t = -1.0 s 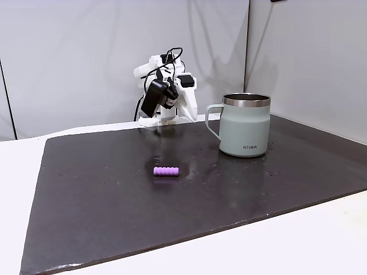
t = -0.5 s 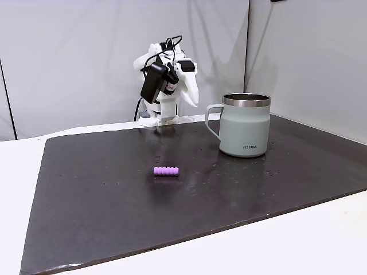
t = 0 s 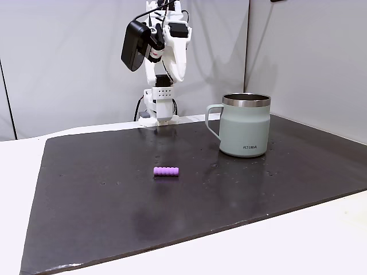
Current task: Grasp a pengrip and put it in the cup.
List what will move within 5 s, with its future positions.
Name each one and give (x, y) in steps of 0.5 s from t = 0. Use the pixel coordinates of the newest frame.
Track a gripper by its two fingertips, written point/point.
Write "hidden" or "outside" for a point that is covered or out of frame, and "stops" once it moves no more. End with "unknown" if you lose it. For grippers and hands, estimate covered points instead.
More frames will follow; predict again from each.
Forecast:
purple pen grip: (166, 171) (166, 171) (166, 171) (166, 171) (166, 171) (166, 171) (167, 166) (178, 138) (202, 85) (243, 70) (253, 74)
white robot gripper: (181, 81)/(178, 81) (178, 83)/(175, 86) (175, 108)/(171, 109) (173, 134)/(168, 131) (171, 159)/(164, 154) (171, 174)/(165, 165) (166, 170)/(165, 164) (177, 142)/(175, 137) (202, 86)/(198, 84) (244, 70)/(239, 69) (259, 69)/(247, 72)

